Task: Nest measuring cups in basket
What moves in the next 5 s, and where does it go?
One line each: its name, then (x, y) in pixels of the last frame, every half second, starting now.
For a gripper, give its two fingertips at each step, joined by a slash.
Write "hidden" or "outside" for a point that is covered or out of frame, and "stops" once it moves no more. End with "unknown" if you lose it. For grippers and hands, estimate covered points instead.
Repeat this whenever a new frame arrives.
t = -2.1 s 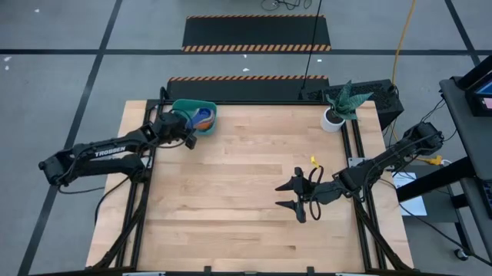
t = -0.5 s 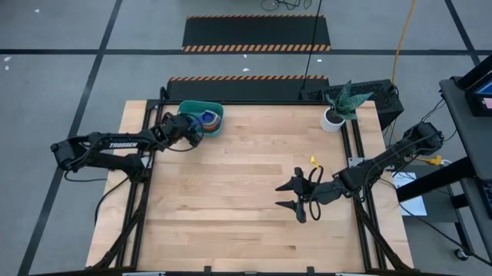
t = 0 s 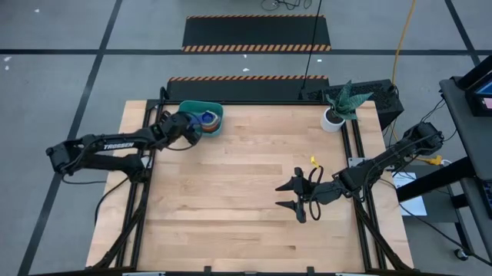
teal plastic basket: (200, 118) (200, 118) (200, 118) (200, 118) (200, 118) (200, 118) (200, 118) (198, 117) (196, 116) (193, 115) (189, 113)
stack of colourful measuring cups: (205, 121) (205, 121) (205, 121) (205, 121) (205, 121) (205, 121) (205, 121) (203, 121) (201, 120) (198, 119) (194, 117)
robot's left gripper: (186, 119)/(193, 125) (196, 126)/(202, 132) (205, 154)/(206, 156) (199, 172)/(199, 175) (199, 187)/(200, 189) (203, 194)/(203, 197) stops
robot's right gripper: (275, 202)/(276, 190) (274, 197)/(276, 185) (253, 181)/(255, 172) (231, 161)/(233, 156) (228, 137)/(230, 134) (221, 132)/(223, 130) (222, 124)/(225, 121) (222, 122)/(225, 119) (217, 124)/(220, 122) (212, 119)/(215, 117) (218, 126)/(221, 124)

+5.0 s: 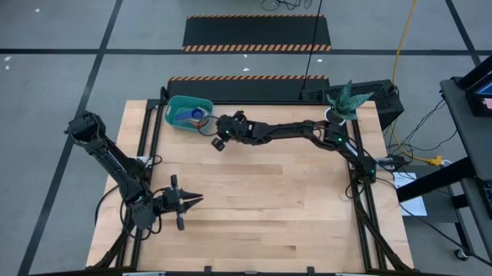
robot's left gripper: (203, 197)/(203, 199) (207, 196)/(207, 199) (210, 186)/(210, 189) (210, 185)/(211, 187) (211, 178)/(212, 180) (213, 173)/(214, 175) (213, 173)/(213, 175) (213, 173)/(214, 175) (213, 173)/(214, 175) (212, 175)/(213, 177) (212, 179)/(212, 181)
robot's right gripper: (218, 126)/(221, 124) (237, 157)/(239, 153) (267, 193)/(267, 188) (285, 194)/(284, 192) (300, 182)/(300, 182) (304, 172)/(304, 172) (304, 169)/(304, 169) (307, 165)/(307, 165) stops

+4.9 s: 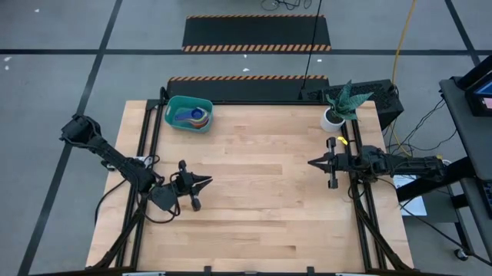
robot's left gripper: (212, 178)/(213, 180) (215, 180)/(215, 181) (210, 179)/(210, 180) (200, 176)/(200, 176) (199, 169)/(199, 170) (195, 166)/(195, 166) (192, 162)/(192, 163) stops

